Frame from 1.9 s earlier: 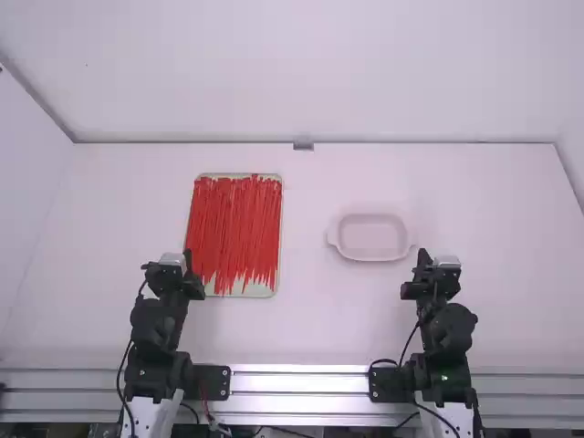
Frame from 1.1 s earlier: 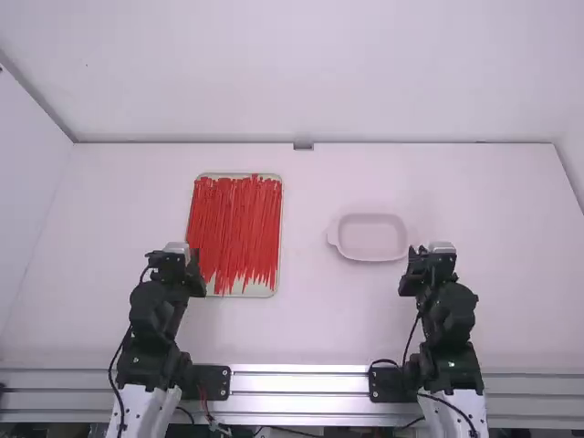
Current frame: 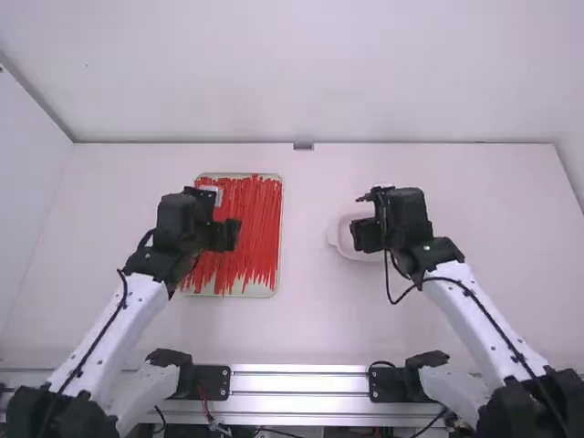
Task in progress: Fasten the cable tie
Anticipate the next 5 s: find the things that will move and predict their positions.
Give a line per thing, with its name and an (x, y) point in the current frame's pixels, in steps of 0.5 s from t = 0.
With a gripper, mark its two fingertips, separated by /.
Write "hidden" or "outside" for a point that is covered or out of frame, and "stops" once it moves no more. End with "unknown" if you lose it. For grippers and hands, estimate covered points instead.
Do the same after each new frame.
robot's left gripper: (211, 219)/(240, 224) (212, 196)/(248, 199) (218, 183)/(254, 186) (229, 164)/(263, 166) (246, 151)/(279, 153) (256, 164)/(287, 165) (264, 167)/(288, 168) (275, 178)/(284, 179) (274, 176)/(282, 177) (274, 180)/(281, 180) (275, 183)/(281, 183)
robot's right gripper: (352, 226)/(382, 219) (336, 223)/(372, 214) (342, 224)/(379, 216) (346, 225)/(383, 220) stops

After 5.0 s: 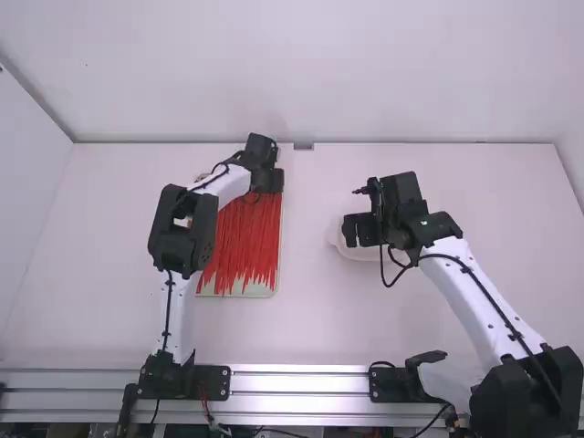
red cable tie: (268, 234) (268, 234) (268, 234) (268, 234) (266, 229) (262, 222) (258, 214) (253, 218) (252, 218) (265, 207) (276, 205)
robot's left gripper: (275, 183)/(281, 183) (278, 183)/(284, 184) (275, 182)/(280, 182) (275, 186)/(279, 187) (277, 184)/(278, 184) (272, 186)/(274, 186) (261, 147)/(262, 147) (237, 180)/(239, 180) (250, 170)/(252, 171) (261, 151)/(263, 151) (271, 146)/(273, 146)
robot's right gripper: (343, 228)/(381, 222) (344, 231)/(381, 225) (344, 231)/(381, 225) (346, 230)/(384, 224) (345, 230)/(382, 225) (345, 230)/(382, 225) (343, 228)/(380, 222) (332, 220)/(369, 212) (297, 212)/(329, 195) (278, 204)/(309, 183) (275, 202)/(295, 186)

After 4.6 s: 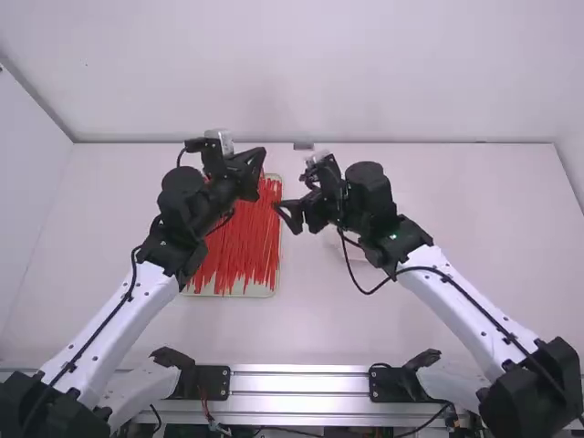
red cable tie: (267, 204) (278, 205) (289, 206) (299, 201) (317, 184) (323, 166) (316, 168) (303, 178) (297, 182) (294, 181) (288, 178)
robot's left gripper: (262, 150)/(264, 150) (278, 148)/(280, 149) (281, 149)/(283, 149) (279, 148)/(282, 149) (249, 136)/(263, 139) (252, 115)/(273, 144) (284, 126)/(282, 170) (295, 133)/(293, 156) (301, 144)/(301, 145) (300, 144)/(300, 144) (283, 124)/(283, 124)
robot's right gripper: (274, 204)/(305, 182) (278, 199)/(292, 189) (281, 198)/(287, 193) (284, 196)/(284, 196) (308, 176)/(308, 176) (320, 153)/(320, 153) (304, 162)/(304, 162) (292, 173)/(292, 173) (287, 175)/(287, 175) (288, 176)/(289, 174) (301, 186)/(317, 154)

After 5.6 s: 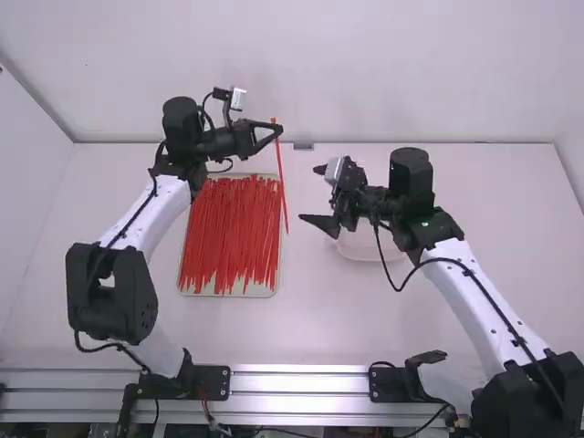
red cable tie: (280, 175) (281, 198) (279, 208) (284, 210) (290, 212) (291, 211) (291, 212) (291, 211) (291, 209) (292, 200) (294, 189)
robot's left gripper: (281, 128)/(281, 128) (283, 149)/(283, 149) (287, 157)/(287, 157) (290, 157)/(290, 157) (299, 155)/(299, 155) (300, 155)/(300, 155) (300, 158)/(300, 158) (299, 158)/(299, 158) (299, 157)/(299, 157) (299, 160)/(299, 160) (299, 163)/(299, 163)
robot's right gripper: (301, 214)/(314, 171) (303, 231)/(303, 186) (305, 242)/(295, 221) (291, 240)/(284, 223) (285, 244)/(278, 228) (285, 245)/(278, 229) (289, 242)/(287, 234) (286, 247)/(285, 244) (286, 244)/(286, 244) (290, 227)/(290, 227) (286, 219)/(286, 219)

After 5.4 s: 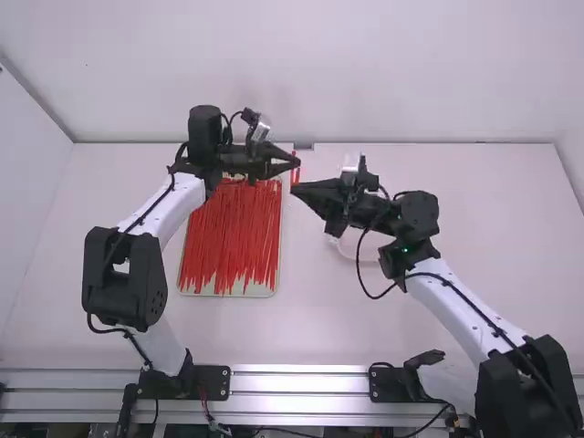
robot's left gripper: (299, 161)/(299, 161) (298, 153)/(298, 153) (297, 159)/(297, 159) (297, 160)/(297, 160) (299, 161)/(299, 161) (303, 164)/(303, 164) (301, 162)/(301, 162) (301, 163)/(301, 163) (302, 165)/(302, 165) (304, 169)/(304, 169) (308, 174)/(308, 174)

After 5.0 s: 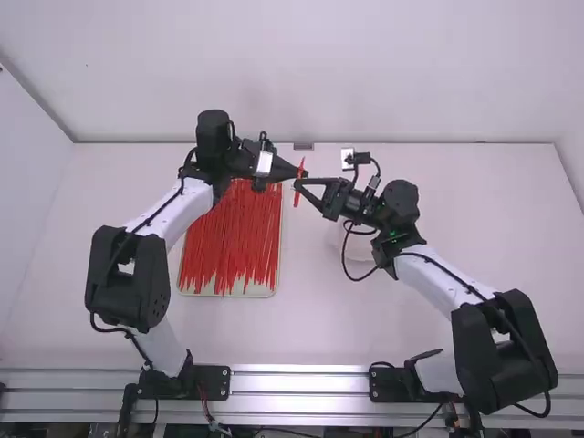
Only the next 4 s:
red cable tie: (298, 183) (301, 185) (303, 190) (313, 201) (312, 202) (312, 204) (311, 209) (312, 214) (311, 219)
robot's left gripper: (308, 174)/(308, 174) (310, 178)/(310, 178) (311, 181)/(311, 181) (323, 191)/(323, 191) (322, 193)/(322, 193) (322, 197)/(322, 197) (321, 205)/(321, 205) (317, 222)/(317, 222) (312, 241)/(312, 241)
robot's right gripper: (297, 181)/(297, 181) (301, 180)/(301, 180) (320, 174)/(322, 171) (314, 178)/(316, 175) (315, 176)/(315, 176) (314, 179)/(314, 179) (314, 181)/(314, 181) stops

